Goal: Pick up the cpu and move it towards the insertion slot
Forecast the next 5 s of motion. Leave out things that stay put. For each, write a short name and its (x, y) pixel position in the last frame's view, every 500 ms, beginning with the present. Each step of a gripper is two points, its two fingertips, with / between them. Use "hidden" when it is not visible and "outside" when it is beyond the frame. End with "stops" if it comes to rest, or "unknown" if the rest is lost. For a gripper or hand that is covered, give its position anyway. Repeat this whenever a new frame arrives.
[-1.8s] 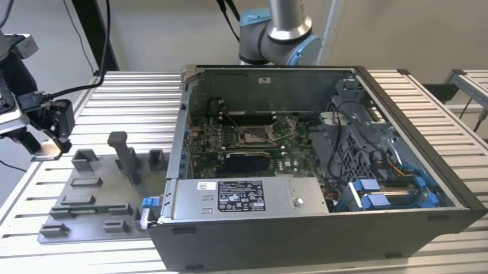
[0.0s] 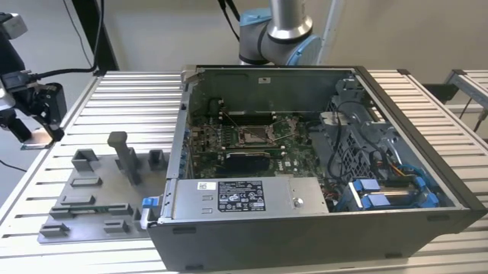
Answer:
square CPU chip: (39, 139) (35, 133) (31, 128) (27, 124) (24, 120) (21, 116) (20, 115) (20, 115) (21, 115) (27, 114) (35, 114)
black two-finger gripper: (25, 139)/(57, 138) (21, 134)/(53, 133) (16, 128)/(50, 128) (12, 124)/(46, 123) (9, 120)/(44, 119) (5, 116)/(41, 115) (4, 114)/(40, 113) (4, 114)/(40, 113) (6, 114)/(42, 113) (12, 114)/(47, 113) (20, 114)/(55, 113)

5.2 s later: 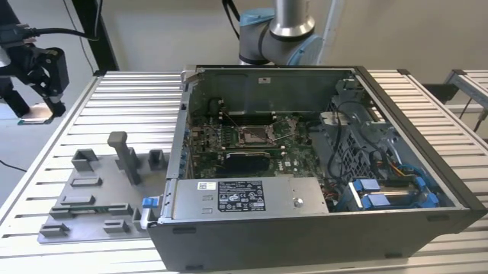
square CPU chip: (37, 113) (46, 113) (54, 113) (63, 113) (74, 112) (85, 112) (97, 111) (111, 111) (124, 110) (138, 110) (151, 110)
black two-finger gripper: (23, 114)/(58, 113) (31, 114)/(66, 113) (39, 113)/(74, 113) (48, 113)/(82, 113) (59, 113)/(93, 112) (71, 113)/(104, 112) (83, 113)/(116, 112) (96, 112)/(129, 112) (109, 112)/(142, 111) (122, 112)/(155, 111) (136, 112)/(169, 111)

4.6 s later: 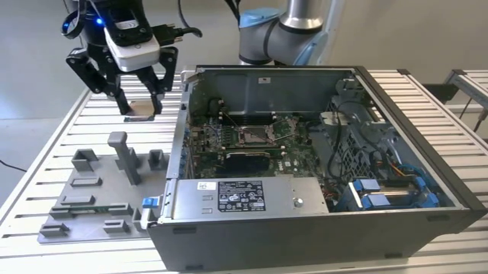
square CPU chip: (140, 110) (154, 110) (167, 109) (180, 109) (195, 109) (209, 108) (222, 108) (235, 108) (247, 108) (259, 107) (271, 107)
black two-finger gripper: (125, 112)/(158, 111) (138, 111)/(171, 111) (152, 111)/(185, 110) (165, 111)/(198, 110) (179, 111)/(212, 110) (193, 110)/(226, 110) (206, 110)/(239, 109) (219, 110)/(251, 109) (232, 109)/(263, 108) (244, 109)/(275, 108) (255, 109)/(285, 107)

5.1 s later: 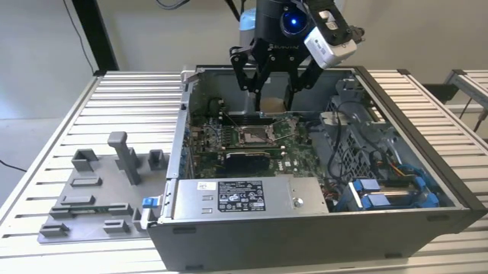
square CPU chip: (273, 107) (273, 107) (273, 106) (272, 105) (271, 103) (268, 98) (266, 93) (263, 87) (262, 82) (260, 77) (260, 75)
black two-finger gripper: (258, 109)/(287, 107) (258, 109)/(287, 107) (258, 108)/(287, 107) (257, 108)/(287, 106) (256, 105)/(286, 104) (254, 100)/(283, 100) (252, 95)/(280, 94) (249, 89)/(277, 88) (248, 84)/(275, 84) (247, 80)/(273, 79) (246, 77)/(273, 77)

